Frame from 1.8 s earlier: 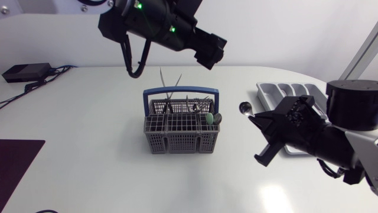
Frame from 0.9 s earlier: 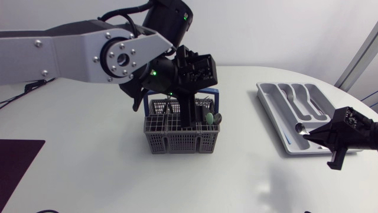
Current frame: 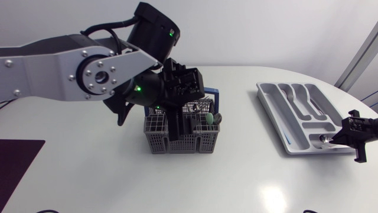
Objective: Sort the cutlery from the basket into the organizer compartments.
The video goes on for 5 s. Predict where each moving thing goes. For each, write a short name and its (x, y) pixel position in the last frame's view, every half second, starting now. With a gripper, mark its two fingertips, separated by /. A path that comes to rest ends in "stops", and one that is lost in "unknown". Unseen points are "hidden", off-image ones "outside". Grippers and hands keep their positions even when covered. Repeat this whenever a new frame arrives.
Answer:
silver teaspoon: (215, 126) (215, 126) (215, 126) (215, 126) (215, 126) (215, 125) (216, 124) (216, 124) (218, 120) (222, 110) (230, 99)
robot's left gripper: (194, 97)/(197, 129) (182, 107)/(187, 138) (171, 129)/(181, 157) (167, 138)/(179, 163) (173, 135)/(187, 159) (181, 138)/(195, 161) (184, 139)/(198, 160) (185, 139)/(200, 161) (186, 139)/(200, 161) (187, 140)/(202, 162) (186, 134)/(201, 157)
robot's right gripper: (329, 144)/(329, 144) (328, 146)/(328, 142) (330, 141)/(330, 129) (289, 133)/(292, 121) (243, 126)/(249, 119) (221, 118)/(227, 116) (216, 115)/(218, 115) (216, 115)/(216, 115) (219, 111)/(219, 111) (223, 99)/(223, 99) (231, 86)/(231, 86)

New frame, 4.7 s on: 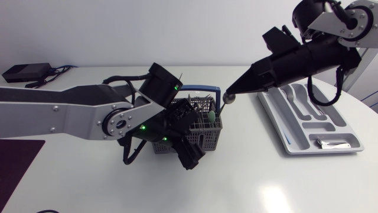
silver teaspoon: (224, 105) (233, 95) (261, 98) (304, 109) (344, 128) (341, 140) (333, 143) stops
robot's left gripper: (189, 137)/(204, 161) (182, 132)/(198, 154) (176, 128)/(195, 149) (176, 129)/(196, 149) (177, 130)/(196, 150) (177, 130)/(196, 150) (177, 130)/(196, 150) (175, 128)/(194, 147) (174, 128)/(193, 146) (172, 128)/(191, 147) (168, 130)/(187, 150)
robot's right gripper: (226, 93)/(226, 93) (235, 83)/(235, 83) (255, 85)/(255, 85) (306, 102)/(306, 102) (342, 127)/(342, 127) (336, 139)/(336, 139) (325, 139)/(331, 140) (277, 114)/(283, 112) (227, 117)/(234, 112) (210, 124)/(217, 120) (205, 120)/(213, 116)

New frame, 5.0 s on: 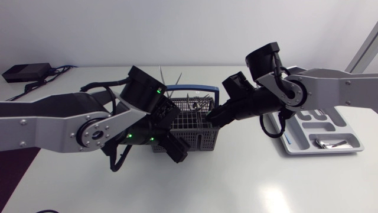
green plastic spoon: (209, 125) (209, 123) (211, 116) (224, 104) (276, 104) (317, 117) (334, 132) (344, 142) (342, 143) (340, 145) (340, 146)
robot's left gripper: (168, 130)/(187, 150) (170, 133)/(189, 154) (171, 132)/(190, 153) (170, 132)/(189, 153) (170, 132)/(189, 153) (169, 132)/(189, 153) (168, 131)/(188, 152) (165, 130)/(184, 149) (158, 126)/(177, 147) (136, 122)/(156, 143) (123, 133)/(141, 152)
robot's right gripper: (205, 120)/(213, 116) (207, 118)/(208, 118) (205, 110)/(205, 109) (216, 95)/(217, 95) (282, 87)/(282, 87) (333, 112)/(333, 112) (341, 123)/(342, 123) (333, 134)/(335, 134) (326, 144)/(336, 141) (314, 123)/(333, 116) (251, 107)/(263, 101)

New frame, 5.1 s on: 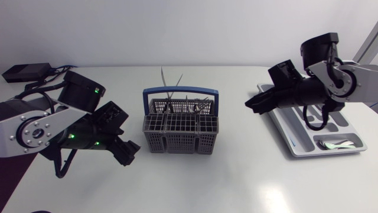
grey cutlery basket with blue handle: (181, 122) (181, 122) (179, 124) (178, 124) (177, 124) (176, 124) (179, 124) (184, 123) (186, 121) (186, 121) (188, 124)
steel table knife: (168, 97) (168, 97) (169, 97) (170, 96) (171, 95) (172, 95) (182, 95) (194, 96) (197, 95) (197, 95) (201, 99)
robot's left gripper: (123, 136)/(139, 154) (137, 151)/(141, 156) (148, 148)/(148, 148) (145, 140)/(145, 140) (135, 135)/(135, 135) (138, 139)/(138, 139) (148, 131)/(148, 131) (156, 118)/(157, 118) (147, 114)/(148, 114) (149, 103)/(150, 103) (164, 105)/(165, 105)
robot's right gripper: (245, 105)/(254, 101) (222, 95)/(223, 95) (214, 103)/(214, 103) (215, 120)/(215, 120) (218, 110)/(218, 110) (209, 105)/(209, 105) (214, 121)/(214, 121) (215, 141)/(215, 141) (225, 131)/(225, 131) (218, 125)/(218, 125) (216, 128)/(216, 128)

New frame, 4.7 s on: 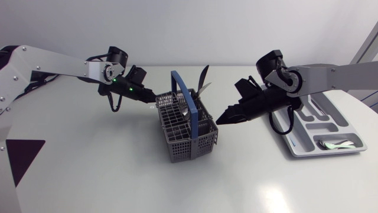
grey cutlery basket with blue handle: (187, 121) (189, 127) (181, 134) (180, 135) (180, 135) (180, 136) (180, 136) (181, 137) (185, 132) (187, 129) (184, 129)
steel table knife: (197, 95) (204, 101) (209, 112) (210, 114) (210, 114) (211, 115) (212, 116) (215, 119) (212, 127) (208, 134) (204, 135)
robot's left gripper: (159, 103)/(160, 103) (166, 106)/(166, 106) (174, 107)/(175, 107) (147, 101)/(148, 101) (139, 144)/(139, 146) (146, 186)/(146, 187) (153, 172)/(153, 174) (149, 161)/(149, 163) (150, 141)/(150, 142) (154, 126)/(154, 127) (149, 123)/(150, 125)
robot's right gripper: (216, 124)/(216, 124) (216, 140)/(216, 140) (207, 154)/(207, 154) (231, 128)/(231, 128) (222, 110)/(222, 110) (214, 106)/(214, 106) (208, 109)/(208, 109) (213, 117)/(213, 117) (221, 130)/(221, 130) (222, 138)/(222, 138) (222, 136)/(222, 136)

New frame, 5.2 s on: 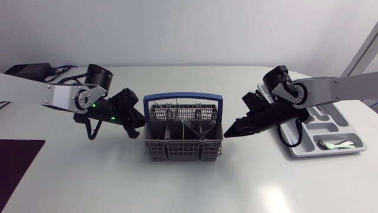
steel table knife: (203, 135) (209, 133) (211, 129) stops
robot's left gripper: (149, 126)/(150, 127) (153, 127)/(154, 129) (154, 125)/(155, 127) (141, 121)/(142, 123) (139, 128)/(140, 131) (144, 139)/(145, 142) (143, 140)/(144, 143) (142, 140)/(143, 143) (139, 135)/(147, 149) stops
robot's right gripper: (224, 137)/(224, 137) (222, 131)/(222, 131) (223, 127)/(223, 127) (237, 125)/(239, 124) (239, 126)/(247, 121) (227, 137)/(239, 126) (217, 140)/(235, 125) (209, 134)/(226, 123) (210, 126)/(221, 120) (211, 123)/(215, 121) (215, 118)/(215, 118)

